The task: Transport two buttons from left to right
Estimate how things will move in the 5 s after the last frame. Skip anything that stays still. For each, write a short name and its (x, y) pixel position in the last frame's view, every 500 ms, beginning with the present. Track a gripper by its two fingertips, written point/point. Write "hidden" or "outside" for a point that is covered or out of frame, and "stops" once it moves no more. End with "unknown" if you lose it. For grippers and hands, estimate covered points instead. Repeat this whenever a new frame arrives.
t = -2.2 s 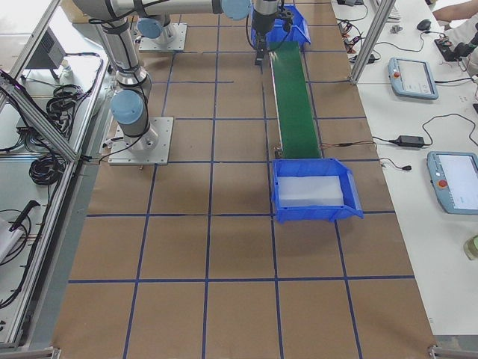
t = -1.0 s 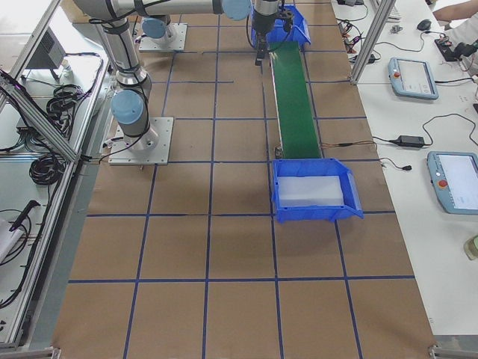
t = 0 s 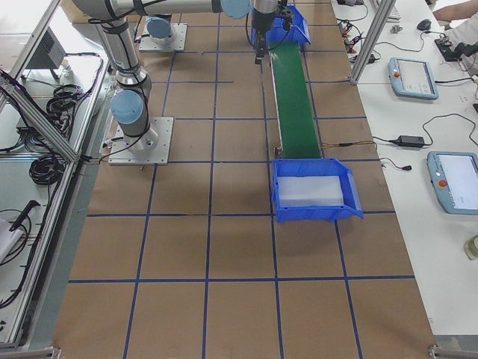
red-capped push button: hidden hidden hidden hidden hidden hidden (294, 37) (290, 51) (288, 59) (288, 61) (288, 63)
robot's left gripper: (277, 14)/(263, 16) (275, 24)/(262, 24) (273, 30)/(260, 29) (271, 32)/(263, 32) (286, 15)/(279, 18) (296, 13)/(293, 17) (292, 33)/(293, 38) (285, 52)/(287, 57) (284, 51)/(288, 58) (294, 25)/(297, 33) (300, 4)/(295, 12)

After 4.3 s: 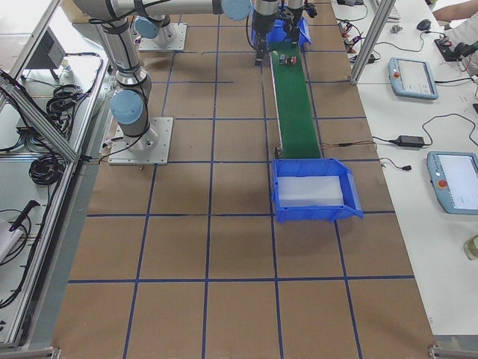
red-capped push button: (288, 60) (288, 62) (289, 64) (289, 65) (289, 67) (289, 68) (289, 70) (290, 72) (290, 74) (290, 75) (290, 77)
yellow-capped push button: hidden hidden hidden hidden hidden hidden hidden (291, 36) (290, 39) (289, 45) (288, 52)
robot's left gripper: (288, 39)/(292, 48) (298, 10)/(297, 18) (299, 6)/(289, 12) (293, 25)/(280, 27) (291, 30)/(279, 32) (290, 27)/(284, 29) (294, 7)/(292, 10) (292, 20)/(292, 23) (288, 45)/(289, 50) (284, 42)/(288, 51) (283, 21)/(287, 30)

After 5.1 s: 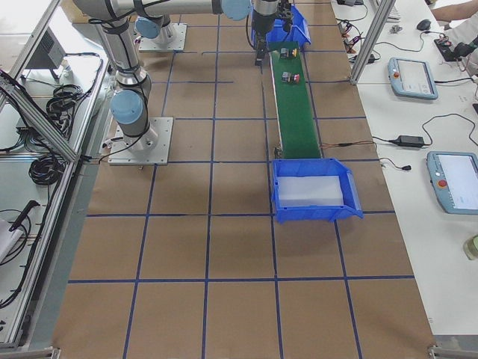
red-capped push button: (291, 78) (291, 80) (291, 82) (291, 84) (292, 86) (292, 88) (292, 90) (292, 92) (293, 94) (293, 96) (293, 98)
robot's left gripper: (279, 13)/(284, 23) outside/(265, 3) outside/(251, 2) stops
robot's right gripper: (256, 50)/(258, 65) (257, 51)/(259, 65) (264, 47)/(264, 63) (265, 48)/(266, 63) (268, 59)/(269, 73) (276, 63)/(277, 78) (281, 65)/(282, 80) (285, 75)/(286, 89) (286, 80)/(286, 94) (286, 84)/(285, 98) (287, 86)/(284, 99)

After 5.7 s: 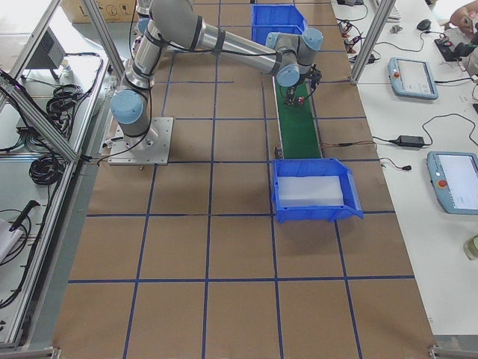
red-capped push button: (294, 100) (302, 107) (309, 115) (319, 137) (324, 164) (319, 178) (315, 193) stops
robot's right gripper: (288, 91)/(286, 104) (291, 97)/(290, 103) (299, 101)/(299, 108) (308, 134)/(310, 142) (314, 166)/(317, 175) (308, 183)/(311, 192) (304, 189)/(307, 198) (308, 182)/(312, 197) (316, 152)/(323, 169) (309, 117)/(317, 132) (296, 92)/(302, 105)

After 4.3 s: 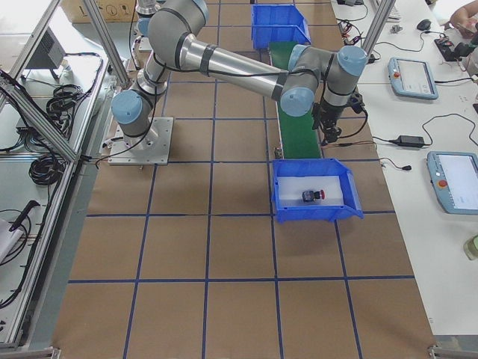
yellow-capped push button: hidden hidden (297, 94) (297, 97) (298, 100) (300, 101) (306, 116) (316, 146) (326, 177) (325, 179) (324, 181)
robot's right gripper: (315, 129)/(324, 144) (300, 102)/(307, 116) (292, 86)/(297, 98) (292, 86)/(294, 98) (293, 95)/(294, 106) (294, 99)/(295, 105) (302, 105)/(304, 111) (314, 143)/(316, 152) (321, 173)/(325, 182) (321, 172)/(324, 181) (318, 177)/(321, 186)

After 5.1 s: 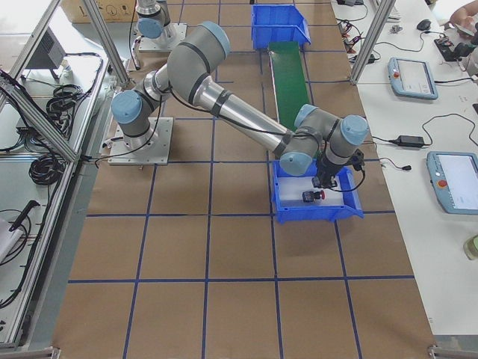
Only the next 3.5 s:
robot's right gripper: (318, 178)/(321, 186) (317, 180)/(320, 189) (316, 180)/(320, 191) (317, 167)/(324, 187) (311, 135)/(319, 156) (296, 80)/(304, 98) (265, 31)/(272, 45) (266, 40)/(267, 54)

